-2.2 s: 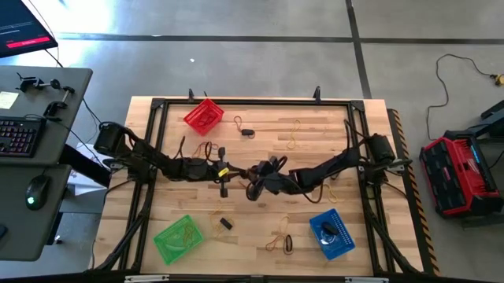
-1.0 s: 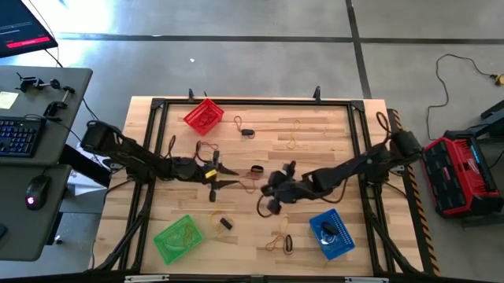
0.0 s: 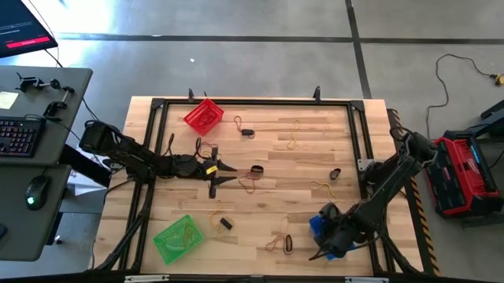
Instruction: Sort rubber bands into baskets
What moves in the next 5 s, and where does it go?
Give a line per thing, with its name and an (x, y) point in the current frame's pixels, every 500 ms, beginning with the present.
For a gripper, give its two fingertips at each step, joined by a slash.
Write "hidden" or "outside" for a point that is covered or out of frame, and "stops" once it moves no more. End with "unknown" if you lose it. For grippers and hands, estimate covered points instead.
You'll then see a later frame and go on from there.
robot's right gripper: (329, 232)/(329, 232) (329, 232)/(331, 231) (326, 235)/(331, 232) (320, 230)/(325, 227) (315, 227)/(320, 222) (291, 179)/(296, 174) (285, 139)/(292, 137) (288, 135)/(297, 134) (289, 136)/(295, 135) stops

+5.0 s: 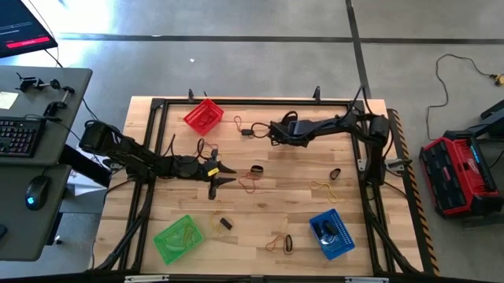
yellow rubber band: hidden hidden (287, 141) hidden hidden hidden hidden hidden hidden (254, 187) (254, 188)
robot's left gripper: (237, 174)/(237, 179) (237, 173)/(237, 179) (237, 172)/(237, 178) (237, 174)/(236, 180) (236, 175)/(236, 180) (234, 176)/(234, 181) (235, 175)/(236, 180) (245, 164)/(246, 170) (248, 175)/(248, 181) (251, 184)/(250, 190) (253, 183)/(252, 190)
robot's right gripper: (288, 139)/(293, 138) (284, 138)/(285, 137) (273, 152)/(273, 152) (277, 152)/(280, 149) (280, 152)/(283, 150) (280, 153)/(280, 153) (273, 156)/(273, 156) (258, 176)/(258, 176) (254, 185)/(254, 185) (252, 190)/(252, 190) (252, 190)/(252, 190)

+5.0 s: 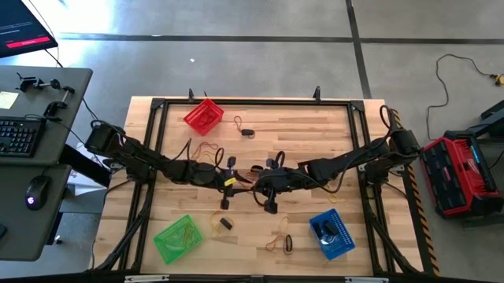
yellow rubber band: (254, 188) (250, 187) (246, 186) (222, 204) (194, 227) (186, 234) (186, 235) (184, 238) (181, 241) stops
robot's left gripper: (253, 183)/(252, 190) (252, 186)/(252, 186) (244, 179)/(244, 179) (213, 200)/(213, 200) (192, 221)/(192, 221) (183, 235)/(183, 235) (182, 232)/(182, 232) (184, 233)/(184, 236) (195, 231)/(194, 234) (209, 231)/(208, 231) (217, 219)/(217, 219)
robot's right gripper: (252, 190)/(252, 190) (251, 187)/(251, 187) (254, 186)/(255, 180) (261, 180)/(263, 174) (262, 179)/(264, 173) (262, 179)/(264, 173) (263, 179)/(265, 173) (263, 180)/(265, 174) (266, 196)/(267, 189) (275, 221)/(275, 215) (285, 238)/(287, 232)

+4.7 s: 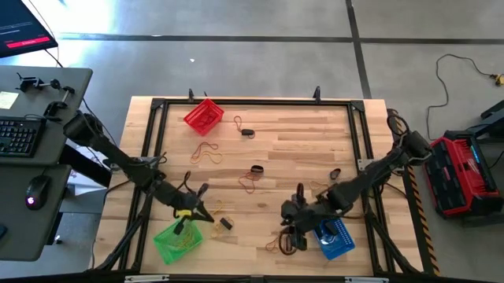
red rubber band: (279, 244) (279, 244) (279, 244) (279, 244) (279, 244) (279, 244) (281, 244) (283, 244) (286, 244) (291, 244) (291, 244)
robot's left gripper: (214, 222)/(214, 222) (217, 219)/(217, 219) (217, 218)/(217, 218) (218, 216)/(218, 216) (220, 213)/(220, 213) stops
robot's right gripper: (281, 231)/(281, 225) (286, 241)/(288, 236) (281, 238)/(283, 234) (285, 241)/(287, 236) (285, 240)/(286, 235) (286, 237)/(286, 237) (285, 237)/(285, 237) (289, 228)/(289, 228) (300, 220)/(300, 220) (305, 217)/(305, 217) (328, 230)/(328, 230)

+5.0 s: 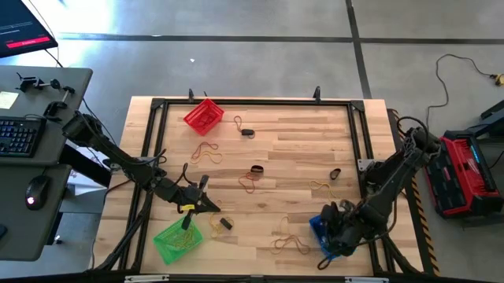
red rubber band: (250, 182) (250, 182) (250, 182) (250, 182) (250, 182) (250, 182) (250, 182) (250, 182) (247, 175) (228, 146) (218, 134)
robot's left gripper: (220, 211)/(220, 211) (220, 211)/(220, 211) (220, 211)/(220, 211) (224, 199)/(224, 200) (230, 186)/(230, 186) (240, 182)/(240, 183) (244, 174)/(245, 179) (246, 176)/(247, 179) (243, 171)/(243, 171) (227, 140)/(227, 140) (207, 110)/(207, 110)
robot's right gripper: (328, 230)/(328, 230) (326, 230)/(326, 230) (324, 238)/(324, 238) (328, 240)/(330, 234) (333, 232)/(334, 231) (310, 210)/(310, 210) (300, 201)/(300, 201) (298, 199)/(298, 199) (297, 199)/(297, 199) (289, 204)/(289, 204) (285, 207)/(285, 207)

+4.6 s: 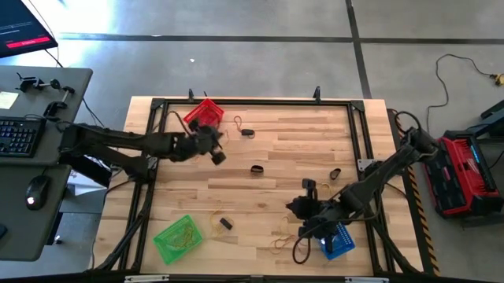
red rubber band: (223, 139) (217, 133) (211, 126) (207, 121) stops
robot's left gripper: (222, 133)/(222, 133) (204, 106)/(204, 106) (203, 108)/(203, 108) (202, 113)/(202, 113) (202, 112)/(205, 115) (209, 120)/(212, 125) (209, 173)/(210, 179) (211, 198)/(212, 204) (213, 208)/(214, 214) (216, 210)/(217, 215) (216, 206)/(216, 206)

